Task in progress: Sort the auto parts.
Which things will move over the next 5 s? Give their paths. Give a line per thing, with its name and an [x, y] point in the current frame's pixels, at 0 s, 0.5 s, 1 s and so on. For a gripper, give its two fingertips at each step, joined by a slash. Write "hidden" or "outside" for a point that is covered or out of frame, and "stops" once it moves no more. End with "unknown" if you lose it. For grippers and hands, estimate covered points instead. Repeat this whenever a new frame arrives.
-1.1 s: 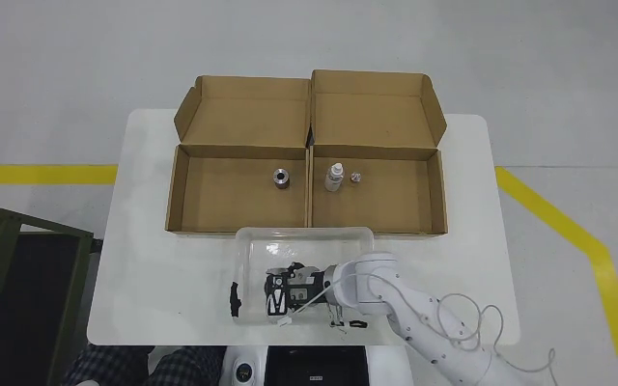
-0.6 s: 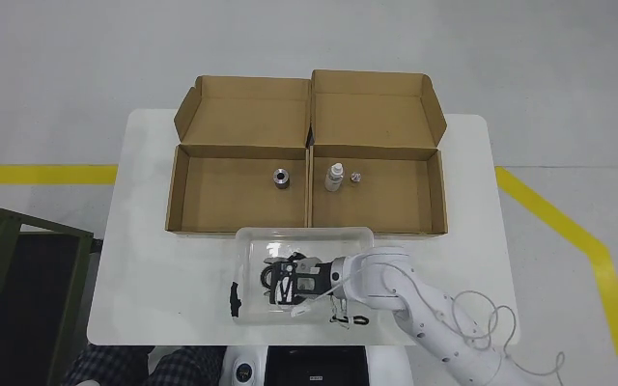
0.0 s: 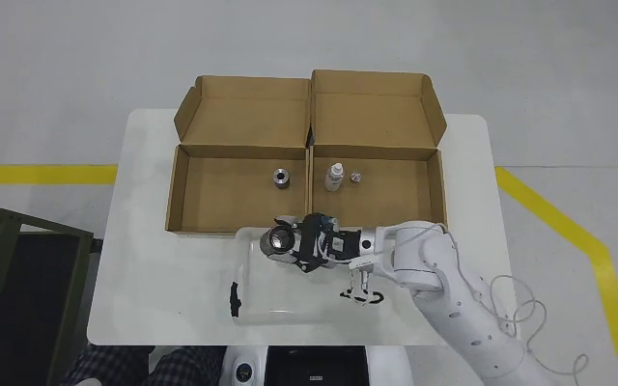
dark metal cylindrical sleeve: [277, 241] [281, 222] [295, 207] [293, 198] [288, 195] [282, 192] [278, 191] [279, 195] [281, 197] stops
robot's right gripper: [269, 256]/[275, 224] [273, 237]/[281, 204] [288, 221]/[296, 187] [287, 212]/[296, 180] [270, 210]/[280, 180] [267, 197]/[278, 171] [266, 203]/[274, 179] [267, 207]/[275, 184] [270, 209]/[277, 186] [272, 209]/[279, 186] [269, 209]/[278, 181]

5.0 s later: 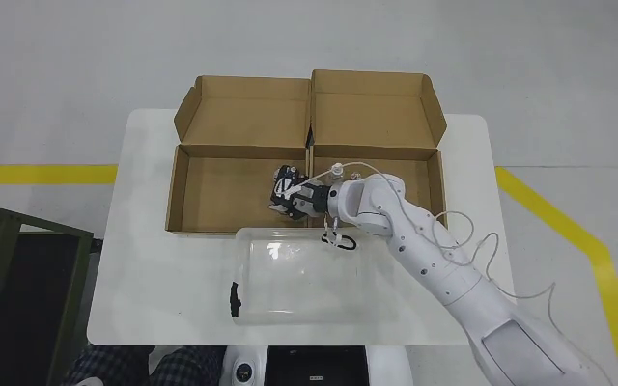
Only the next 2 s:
robot's right gripper: [269, 209]/[278, 181] [271, 196]/[286, 159] [323, 202]/[355, 156] [375, 220]/[432, 172] [418, 233]/[485, 198]

